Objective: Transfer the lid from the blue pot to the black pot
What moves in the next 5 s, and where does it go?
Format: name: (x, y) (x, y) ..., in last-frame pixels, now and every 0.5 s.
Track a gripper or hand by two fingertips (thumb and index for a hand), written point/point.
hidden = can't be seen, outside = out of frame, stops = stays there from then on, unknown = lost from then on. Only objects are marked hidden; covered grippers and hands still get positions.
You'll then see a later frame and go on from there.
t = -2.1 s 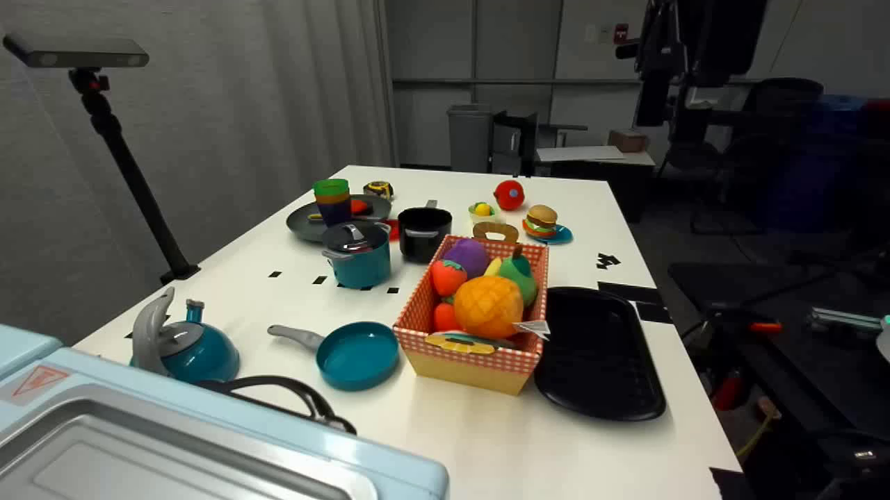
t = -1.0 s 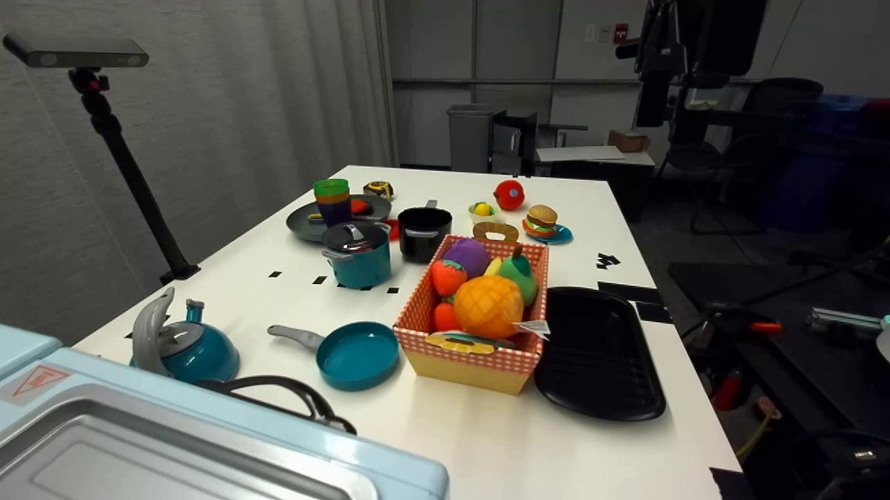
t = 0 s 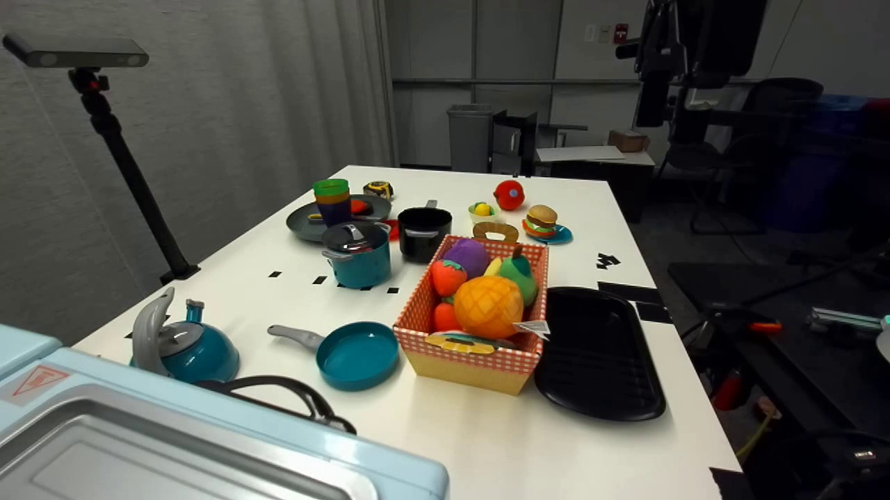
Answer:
operator's hand: outside outside (889, 28)/(877, 36) (889, 18)/(880, 25) outside (858, 45)/(835, 51) (821, 56)/(798, 63) outside (847, 49)/(823, 54) (814, 62)/(788, 66) (795, 72)/(770, 80)
gripper: (648, 123)/(682, 140) (646, 124)/(680, 141) (597, 124)/(613, 147) (548, 116)/(548, 137) (545, 118)/(545, 139) (519, 134)/(509, 159) (458, 152)/(432, 177) (440, 158)/(412, 183) (438, 163)/(409, 188) (414, 176)/(380, 200) (390, 180)/(353, 199)

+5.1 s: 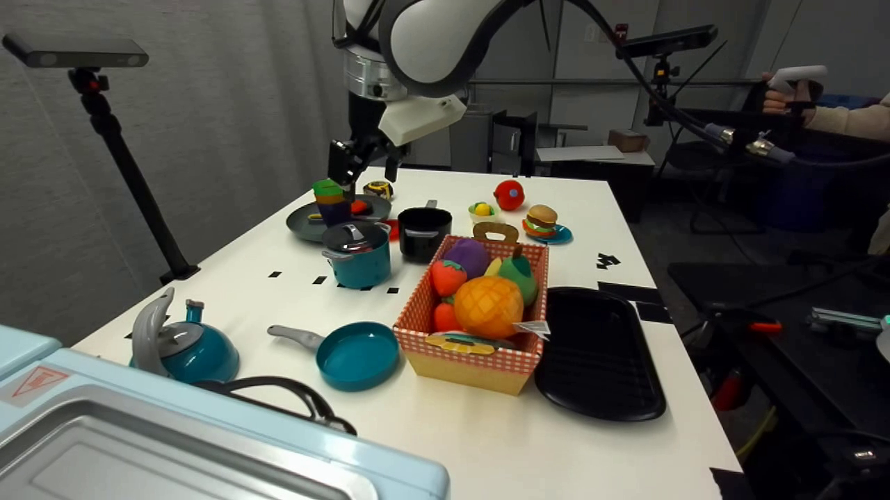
glass pot lid: (355, 236) (355, 236) (355, 236) (355, 236) (355, 236) (349, 229) (349, 211) (368, 204) (392, 207) (417, 209) (430, 211)
operator's hand: (793, 74)/(768, 82) (774, 91)/(748, 98) (768, 101)/(743, 107) (768, 102)/(743, 110) (772, 101)/(747, 110) (809, 76)/(786, 84) (843, 60)/(819, 71) (860, 67)/(835, 79) (855, 75)/(830, 86) (849, 83)/(824, 93) (840, 88)/(816, 98)
gripper: (389, 180)/(351, 199) (381, 193)/(343, 210) (375, 210)/(338, 229) (372, 216)/(337, 236) (363, 226)/(340, 238) (350, 223)/(345, 226) (347, 199)/(341, 202) (377, 193)/(371, 196) (415, 206)/(410, 209) (428, 202)/(423, 205) (435, 205)/(431, 207)

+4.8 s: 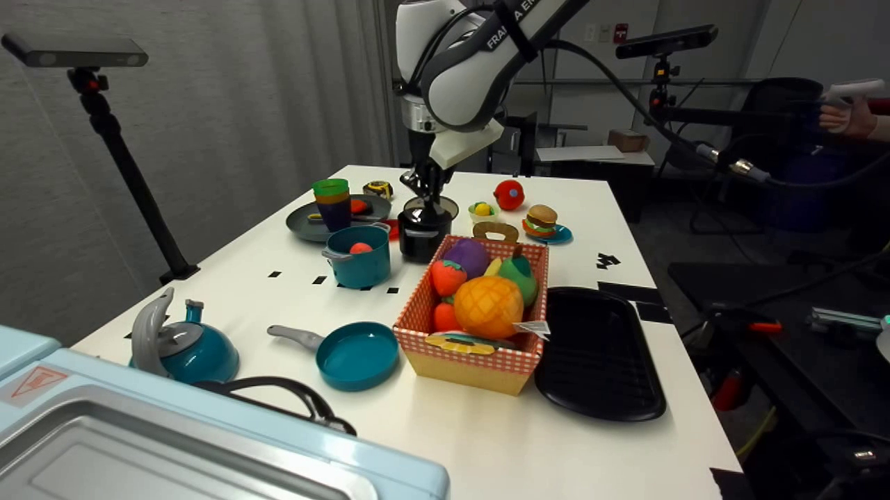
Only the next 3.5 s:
operator's hand: (845, 87)/(820, 97) (833, 90)/(809, 99) (822, 92)/(800, 101) (823, 87)/(791, 93) (845, 65)/(819, 71) outside outside outside
gripper: (435, 204)/(430, 206) (434, 204)/(430, 207) (430, 205)/(425, 208) (430, 205)/(415, 215) (429, 192)/(398, 212) (417, 172)/(385, 192) (427, 154)/(400, 175) (448, 143)/(425, 165)

